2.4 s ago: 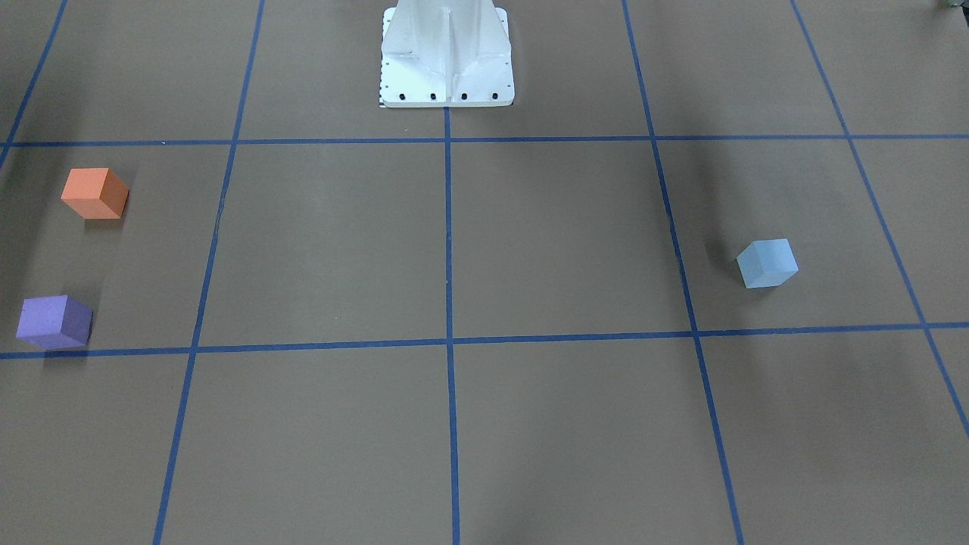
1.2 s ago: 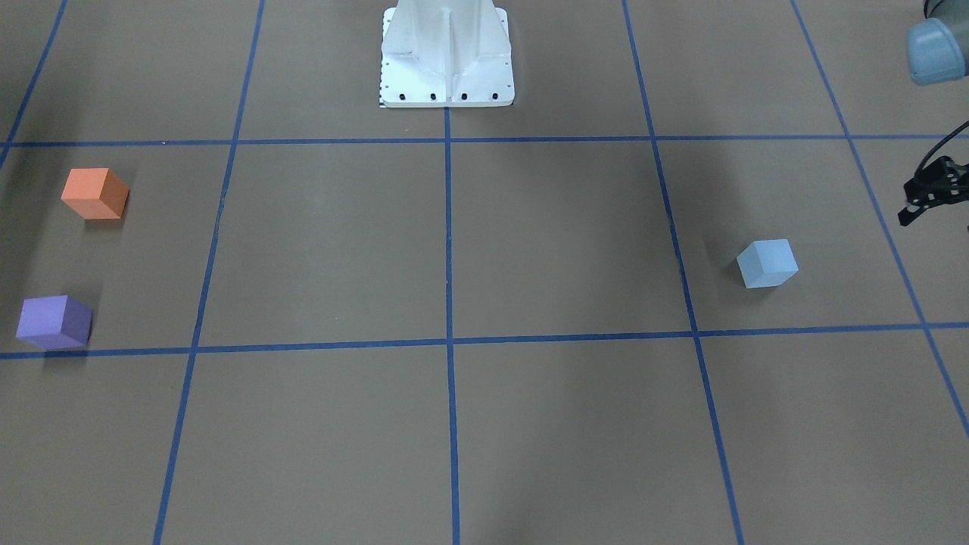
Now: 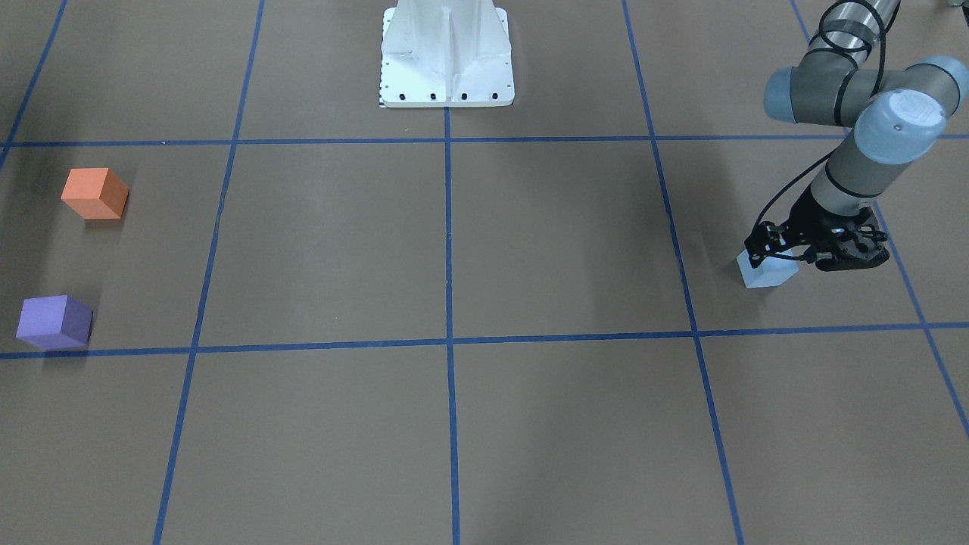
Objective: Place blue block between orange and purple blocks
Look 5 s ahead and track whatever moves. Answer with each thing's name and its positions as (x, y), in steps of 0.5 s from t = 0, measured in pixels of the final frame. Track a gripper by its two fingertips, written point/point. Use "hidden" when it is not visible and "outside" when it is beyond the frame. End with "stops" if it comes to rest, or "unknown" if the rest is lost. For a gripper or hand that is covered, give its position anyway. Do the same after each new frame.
light blue block: (768, 263) (768, 263) (700, 255) (625, 246) (559, 248) (496, 254) (450, 258) stops
robot's left gripper: (804, 260)/(753, 264) (784, 259)/(737, 261) (757, 252)/(726, 253) (662, 237)/(629, 238) (509, 245)/(476, 246) (473, 256)/(442, 256) (465, 254)/(430, 253) (476, 255)/(421, 253) (567, 259)/(507, 258) (737, 235)/(674, 230) (848, 221)/(785, 225)
robot's right gripper: outside outside outside outside outside outside outside (94, 162)/(21, 165) (325, 155)/(250, 157) (448, 194)/(381, 192) (476, 236)/(417, 232)

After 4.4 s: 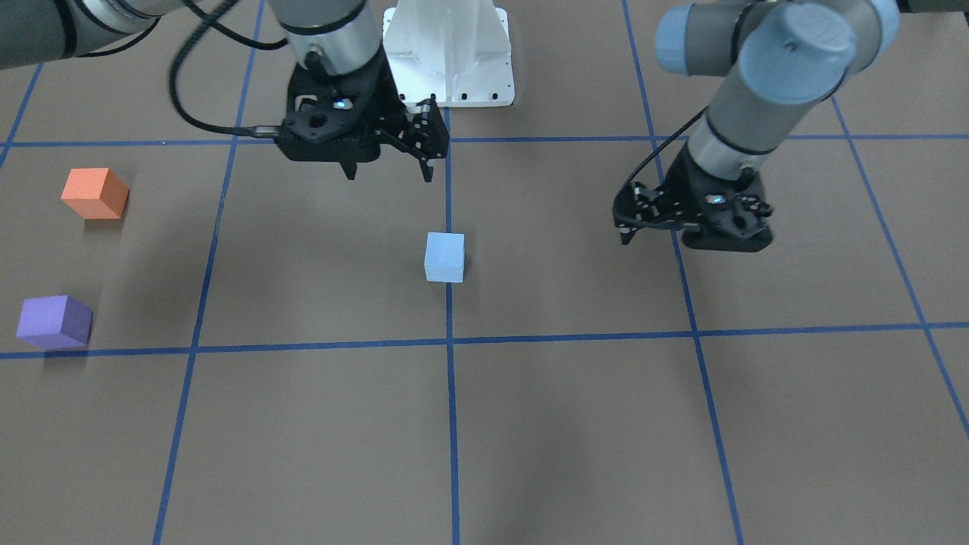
light blue block: (445, 257) (445, 257) (445, 257) (445, 257) (418, 246) (359, 220) (247, 208) (152, 217) (58, 226) (29, 235) (50, 243)
robot's left gripper: (683, 245)/(622, 241) (829, 220)/(765, 220) (884, 229)/(819, 241) (903, 229)/(838, 243) (906, 229)/(841, 243) (916, 227)/(847, 237) (961, 224)/(886, 225) outside/(897, 225) outside/(915, 229) outside/(967, 214) outside
robot's right gripper: (426, 179)/(355, 177) (475, 229)/(414, 226) (471, 248)/(417, 244) (465, 270)/(417, 267) (463, 261)/(429, 259) (417, 229)/(380, 228) (225, 211)/(179, 215) (54, 209)/(6, 215) (31, 225)/outside (44, 248)/(4, 254) (89, 252)/(51, 257)

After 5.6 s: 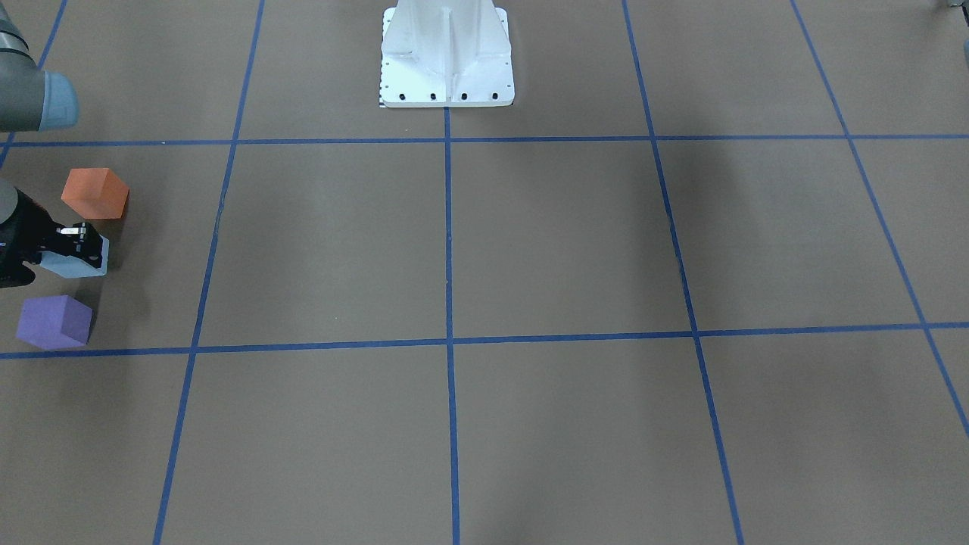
robot's right gripper: (93, 264)/(56, 268) (90, 266)/(53, 269) (96, 260)/(37, 265) (42, 266)/outside outside outside outside outside stops

